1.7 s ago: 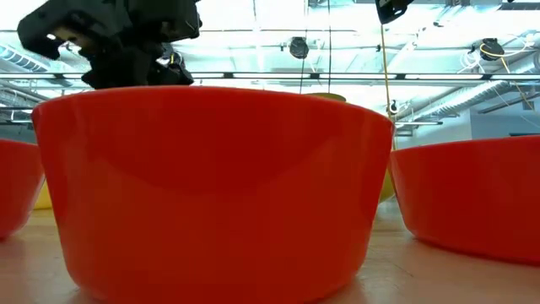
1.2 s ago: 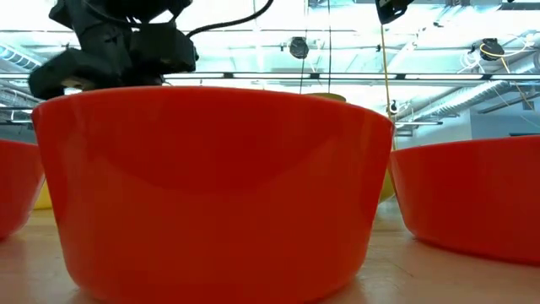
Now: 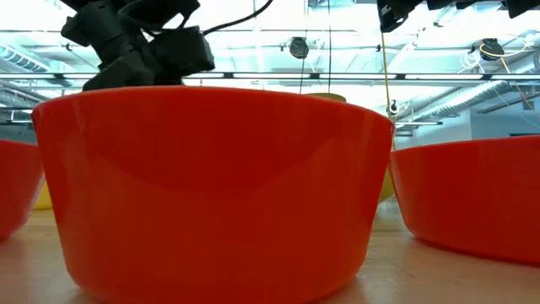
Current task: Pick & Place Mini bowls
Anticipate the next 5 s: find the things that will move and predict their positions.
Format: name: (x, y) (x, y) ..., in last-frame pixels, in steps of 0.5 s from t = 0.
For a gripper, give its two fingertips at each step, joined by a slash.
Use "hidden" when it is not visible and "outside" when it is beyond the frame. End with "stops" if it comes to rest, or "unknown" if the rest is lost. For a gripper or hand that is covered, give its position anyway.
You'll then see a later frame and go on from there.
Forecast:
bright yellow mini bowl: hidden hidden (278, 46) (272, 76) (269, 95) stops
robot's left gripper: (202, 159)/(202, 159) (262, 48)/(262, 48) (277, 34)/(277, 34) (269, 66)/(269, 66) (271, 77)/(271, 77) (270, 78)/(270, 78) (272, 73)/(274, 73) (259, 62)/(260, 53) (154, 102)/(155, 93) (67, 161)/(72, 162) (47, 175)/(53, 178)

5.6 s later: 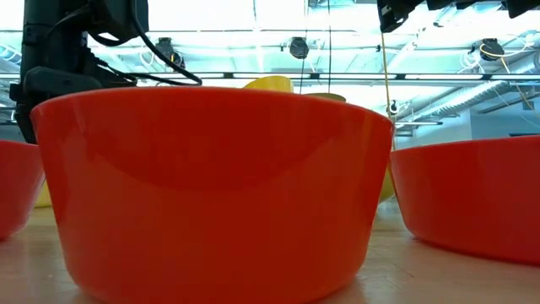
bright yellow mini bowl: (67, 185) (64, 184) (63, 183) hidden (226, 21) (244, 45) (267, 74) (264, 76) (262, 85) (266, 100) (267, 103)
robot's left gripper: (43, 175)/(49, 178) (23, 191)/(28, 195) (32, 192)/(32, 193) (135, 117)/(135, 116) (226, 14)/(226, 14) (257, 45)/(257, 45) (272, 73)/(272, 73) (268, 75)/(269, 76) (264, 78)/(265, 79) (265, 75)/(267, 77) (280, 49)/(281, 48)

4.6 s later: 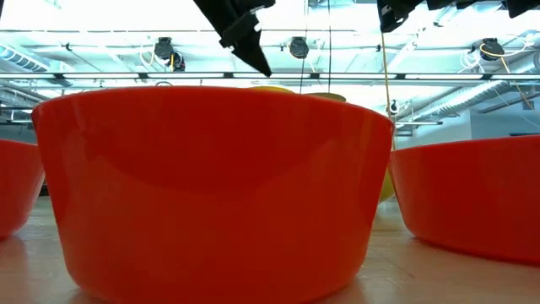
robot's left gripper: (268, 72)/(271, 73) (281, 41)/(282, 40) (252, 17)/(246, 6) (134, 3)/outside (38, 81)/(16, 47) outside outside outside (58, 151)/(33, 151) (40, 155)/(13, 156) (15, 177)/outside

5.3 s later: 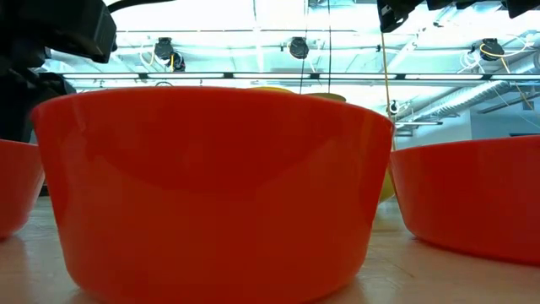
red mini bowl: (0, 189) (6, 192) (78, 153) (166, 92) (197, 90) (212, 93) hidden hidden hidden hidden hidden
robot's left gripper: (13, 184)/outside (27, 179)/(26, 179) (148, 138)/(148, 138) (173, 77)/(173, 76) (185, 86)/(185, 86) (197, 106)/(197, 106) (206, 110)/(206, 110) (206, 116)/(207, 115) (206, 115)/(211, 112) (219, 65)/(224, 55) (229, 21)/(229, 7)

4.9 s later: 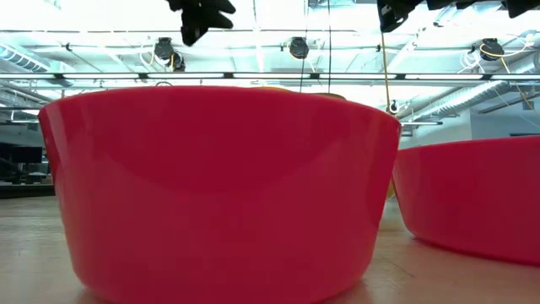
red mini bowl: (219, 193) (219, 193) (219, 193) (219, 193) (219, 193) (219, 193) (219, 193) (221, 193) (204, 159) (184, 123) (197, 63)
robot's left gripper: (235, 27)/(235, 14) (205, 30)/(202, 14) (196, 58)/(193, 42) (200, 78)/(197, 58) (208, 138)/(202, 91) (233, 158)/(226, 100) (226, 173)/(222, 139) (217, 183)/(214, 151) (220, 221)/(219, 191) (223, 214)/(223, 199) (256, 108)/(256, 107)

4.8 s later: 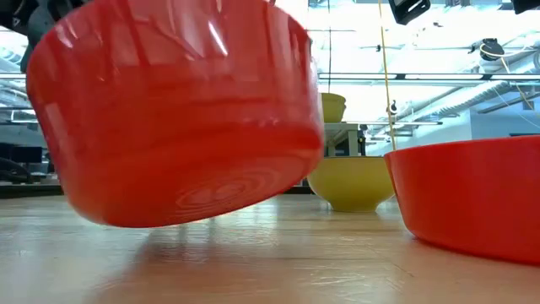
red mini bowl: (174, 106) (232, 0) (229, 45) (226, 83) (224, 105) (222, 113) stops
robot's left gripper: (237, 186)/(237, 184) (260, 18)/(259, 17) (223, 59)/(223, 58) (214, 96)/(214, 96) (214, 106)/(215, 106) (215, 106)/(218, 105) (237, 82)/(242, 75) (262, 50)/(263, 36) (266, 31)/(266, 14) (267, 23)/(265, 5) (266, 18)/outside
robot's right gripper: outside outside outside outside outside outside outside (366, 34)/(360, 41) (387, 98)/(378, 103) (384, 131)/(365, 135) (366, 156)/(356, 153)

